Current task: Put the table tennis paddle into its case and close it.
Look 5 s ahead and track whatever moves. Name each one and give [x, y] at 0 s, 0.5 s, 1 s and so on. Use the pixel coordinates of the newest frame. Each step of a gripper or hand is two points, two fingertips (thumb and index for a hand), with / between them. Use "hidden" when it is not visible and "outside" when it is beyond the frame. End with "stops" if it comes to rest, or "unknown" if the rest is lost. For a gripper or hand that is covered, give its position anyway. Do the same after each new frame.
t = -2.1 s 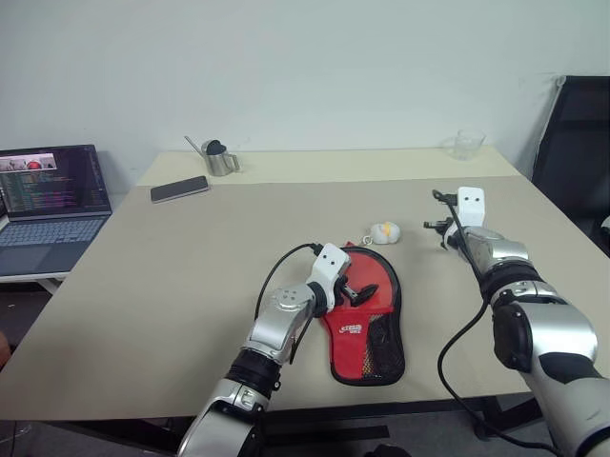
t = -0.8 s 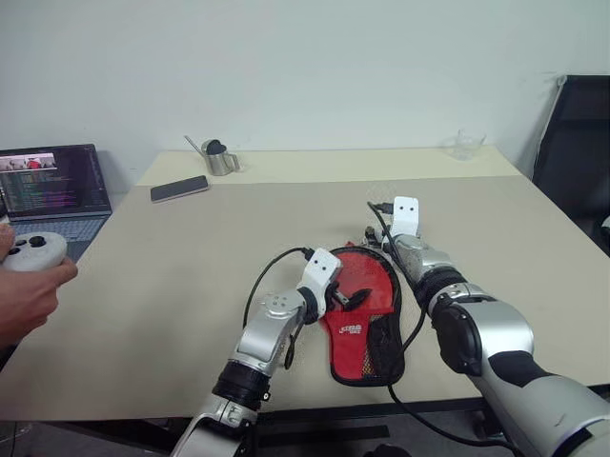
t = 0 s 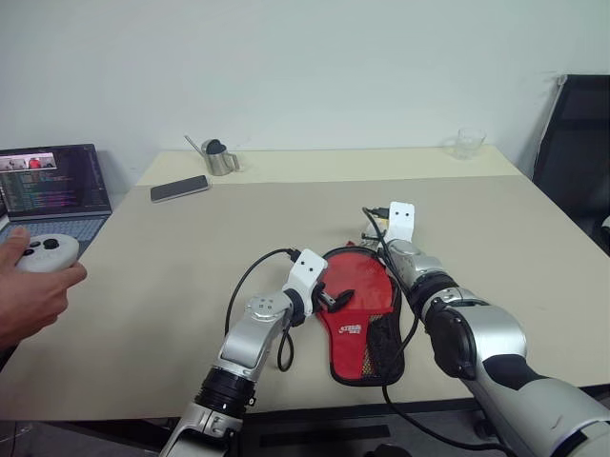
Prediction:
white plush zipper charm: [378, 229] [379, 229] [380, 229] [383, 228] [384, 228] hidden hidden hidden hidden [409, 230] [412, 237]
red and black paddle case: [362, 315] [362, 315] [362, 315] [364, 315] [365, 315] [365, 315] [365, 315] [365, 315] [370, 315] [376, 315] [378, 315]
left gripper: [355, 290]/[351, 289] [355, 290]/[352, 289] [356, 290]/[352, 289] [359, 289]/[356, 288] [361, 289]/[357, 288] [361, 289]/[357, 288] [360, 289]/[357, 288] [360, 289]/[356, 288] [364, 290]/[360, 289] [370, 291]/[367, 290] [373, 292]/[369, 291]
right gripper: [368, 238]/[372, 235] [379, 234]/[389, 230] [390, 230]/[407, 225] [386, 236]/[400, 224] [368, 230]/[383, 227] [356, 237]/[364, 235] [355, 243]/[359, 241] [355, 245]/[357, 243] [374, 245]/[377, 243] [394, 251]/[397, 249] [408, 264]/[410, 262]
human hand holding controller: [20, 228]/[78, 264] outside outside outside outside [0, 253]/[10, 273] [0, 250]/[17, 277] [0, 248]/[23, 273] [0, 265]/[45, 288] [0, 313]/[32, 340] outside

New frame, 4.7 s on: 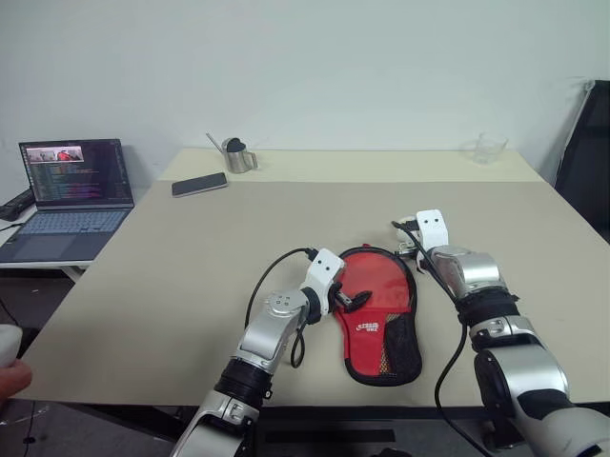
white plush zipper charm: [409, 230] [414, 242] [419, 254] [430, 279] [437, 295] [437, 294] [438, 294] [442, 295] [456, 306] [474, 332] [479, 364]
red and black paddle case: [377, 315] [378, 316] [378, 316] [381, 317] [382, 318] [382, 318] [384, 318] [387, 318] [392, 318] [398, 319] [404, 320]
left gripper: [372, 291]/[368, 290] [374, 292]/[370, 291] [376, 292]/[372, 291] [379, 293]/[375, 292] [381, 294]/[376, 292] [381, 294]/[376, 292] [382, 293]/[377, 292] [384, 293]/[380, 292] [389, 295]/[385, 293] [397, 296]/[392, 295] [404, 299]/[399, 297]
right gripper: [401, 255]/[404, 253] [413, 270]/[415, 268] [423, 285]/[424, 282] [424, 308]/[425, 304] [423, 332]/[428, 312] [424, 312]/[439, 281] [424, 291]/[444, 268] [425, 292]/[443, 276] [439, 301]/[452, 291] [456, 326]/[469, 315] [460, 361]/[472, 347]

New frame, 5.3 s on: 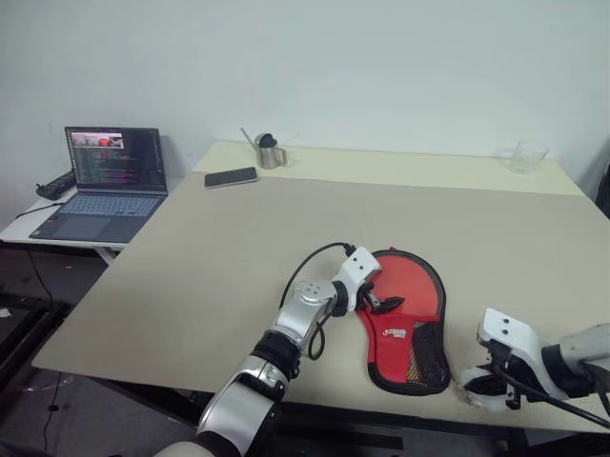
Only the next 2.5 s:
white plush zipper charm: [484, 389] [488, 411] [489, 418] [483, 413] [475, 403] [469, 397]
red and black paddle case: [405, 321] [406, 322] [406, 322] [399, 320] [390, 317] [384, 315]
left gripper: [405, 299]/[400, 297] [407, 300]/[402, 298] [407, 301]/[403, 299] [356, 293]/[347, 282] [292, 284]/[276, 260] [239, 285]/[219, 253]
right gripper: [463, 386]/[475, 371] [463, 410]/[474, 391] [466, 417]/[475, 397] [465, 374]/[469, 346] [462, 312]/[467, 284] [460, 274]/[467, 246]

